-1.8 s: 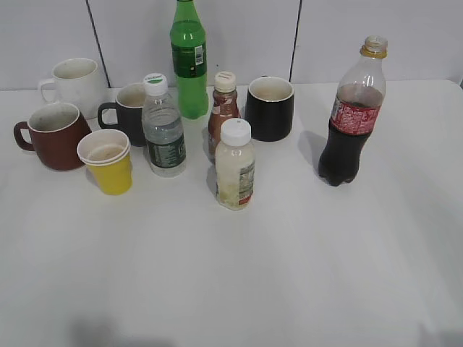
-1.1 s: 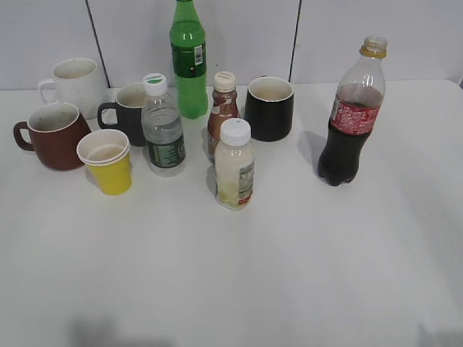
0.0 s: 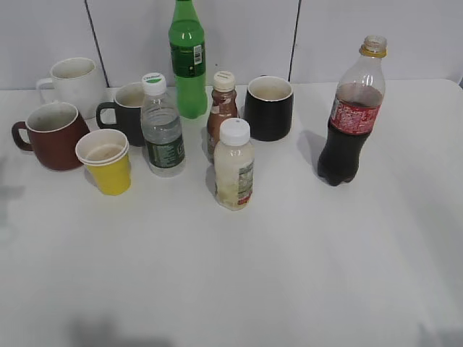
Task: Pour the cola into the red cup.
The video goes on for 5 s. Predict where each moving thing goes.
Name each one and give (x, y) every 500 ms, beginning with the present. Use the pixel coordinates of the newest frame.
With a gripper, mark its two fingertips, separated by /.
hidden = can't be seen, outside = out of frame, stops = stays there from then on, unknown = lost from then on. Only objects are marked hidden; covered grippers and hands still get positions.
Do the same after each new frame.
dark red mug: (55, 136) (55, 136) (55, 136) (55, 136) (53, 134) (37, 97) (23, 58) (25, 52) (27, 46) (91, 96) (155, 132)
cola bottle with red label: (352, 117) (352, 117) (352, 117) (352, 117) (352, 117) (352, 117) (353, 116) (354, 114) (356, 111) (336, 76) (314, 50)
robot's left gripper: outside outside outside/(13, 138) (17, 131)/(34, 134) (33, 129)/(36, 129) outside outside outside outside (46, 61)/(50, 63) (125, 115)/(128, 117)
robot's right gripper: outside outside outside outside outside outside (394, 112)/(439, 107) (345, 136)/(385, 130) (331, 121)/(362, 118) (327, 94)/(355, 77) (296, 63)/(315, 26)

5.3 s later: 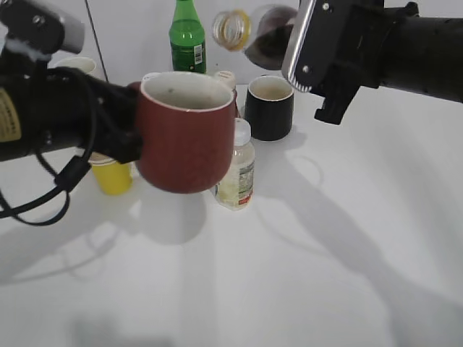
dark red mug: (182, 132) (199, 124) (204, 120) (208, 112) (209, 109) (209, 109) (209, 104) (210, 96) (185, 93) (106, 99) (34, 107)
cola bottle with red label: (304, 46) (304, 36) (304, 25) (304, 17) (304, 11) (304, 9) (304, 12) (305, 19) (317, 29) (356, 46) (391, 61)
robot's left gripper: (148, 102)/(152, 104) (166, 97)/(169, 98) (168, 95)/(171, 97) (175, 79)/(178, 81) (175, 79)/(178, 81) (176, 78)/(179, 80) (176, 78)/(179, 79) (175, 69)/(179, 70) (171, 58)/(174, 60) outside outside
robot's right gripper: (294, 60)/(306, 19) (298, 38)/outside (299, 21)/outside (299, 10)/outside outside outside outside (288, 36)/outside (286, 27)/(317, 1) (360, 70)/(393, 65) (363, 74)/(396, 70)

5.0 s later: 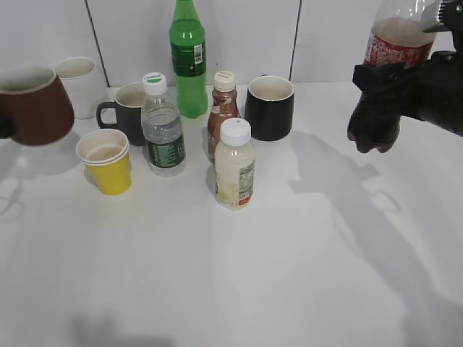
dark red mug: (33, 106) (40, 121) (47, 136) (51, 141) stops
cola bottle with red label: (391, 61) (391, 61) (391, 61) (391, 61) (388, 67) (386, 71) (385, 74) (383, 82) (381, 92) (372, 109) (364, 119)
robot's left gripper: outside (17, 130)/(19, 130) (18, 137)/(22, 137) (16, 137)/(25, 137) (11, 138)/(27, 138) (8, 145)/(24, 145) (0, 144)/(19, 144) (3, 168)/(22, 168) outside/(7, 163) outside outside
robot's right gripper: (363, 74)/(396, 70) (363, 74)/(396, 69) (363, 74)/(396, 70) (363, 74)/(396, 70) (358, 84)/(391, 80) (358, 83)/(391, 79) (358, 83)/(391, 79) (351, 79)/(382, 75) (357, 104)/(387, 104) (345, 124)/(378, 125) (357, 46)/(401, 43)

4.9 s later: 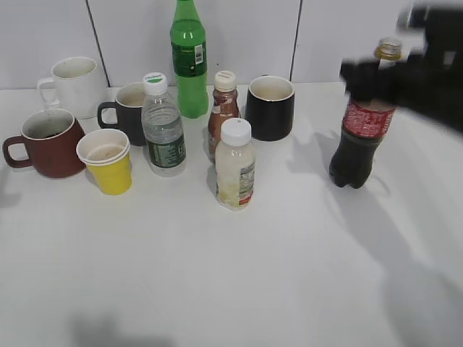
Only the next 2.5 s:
robot's right gripper: (350, 72)/(391, 70) (455, 5)/outside (360, 132)/outside outside stops

